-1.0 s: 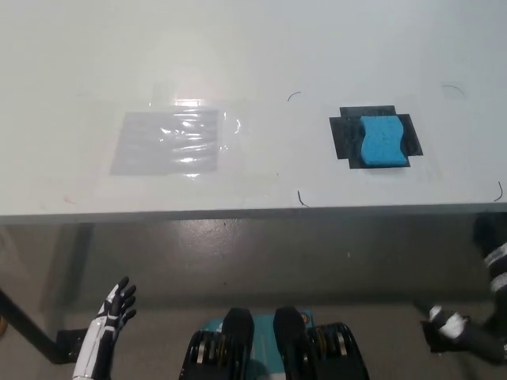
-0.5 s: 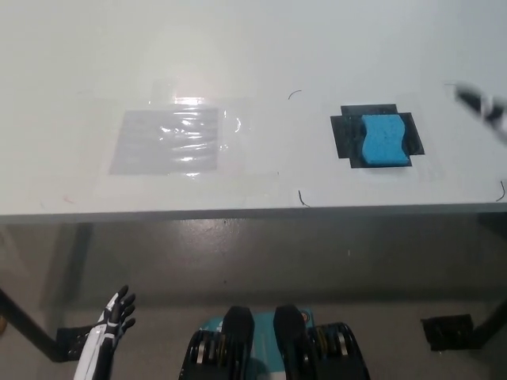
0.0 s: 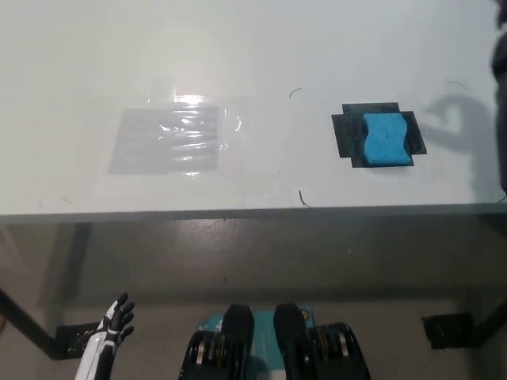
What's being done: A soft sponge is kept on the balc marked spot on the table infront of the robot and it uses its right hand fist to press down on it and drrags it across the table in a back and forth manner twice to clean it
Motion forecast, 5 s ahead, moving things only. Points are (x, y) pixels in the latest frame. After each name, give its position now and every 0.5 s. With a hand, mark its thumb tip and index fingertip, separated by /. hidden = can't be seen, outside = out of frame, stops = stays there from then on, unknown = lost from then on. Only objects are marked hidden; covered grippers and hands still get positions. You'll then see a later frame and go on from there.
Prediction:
blue sponge: (385, 140) (385, 140) (385, 140) (388, 146) (365, 151) (281, 164) (241, 177) (385, 150) (494, 160) (431, 148) (348, 149)
left robot hand: (119, 310)/(126, 294) (116, 344)/(121, 327) (124, 344)/(128, 326) (133, 340)/(129, 328) (138, 339)/(131, 327) (139, 336)/(133, 324) (136, 336)/(133, 324) (134, 337)/(132, 324) (133, 337)/(131, 324) (135, 338)/(132, 326) (137, 344)/(133, 334)
right robot hand: (490, 0)/(504, 0) (342, 51)/(368, 31) (345, 117)/(362, 93) (348, 129)/(384, 122) (325, 136)/(360, 128) (238, 150)/(277, 137) (194, 169)/(231, 150) (345, 132)/(378, 122) (473, 129)/(494, 122) (401, 125)/(434, 120) (312, 129)/(350, 124)

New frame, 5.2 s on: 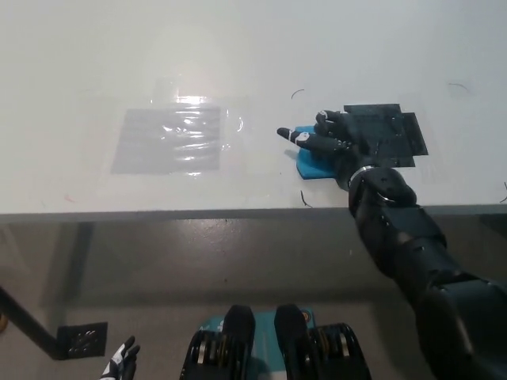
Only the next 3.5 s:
blue sponge: (316, 152) (357, 147) (385, 143) stops
left robot hand: (137, 348)/(133, 337) (137, 344)/(134, 333) (138, 341)/(135, 330) (140, 337)/(136, 326) (141, 329)/(137, 318) (143, 329)/(140, 318) (144, 307)/(140, 297) (146, 289)/(142, 279)
right robot hand: (278, 131)/(317, 127) (321, 127)/(358, 122) (343, 113)/(370, 101) (349, 120)/(378, 85) (375, 167)/(420, 104) (385, 327)/(428, 257) (358, 350)/(391, 281) (362, 333)/(393, 263)

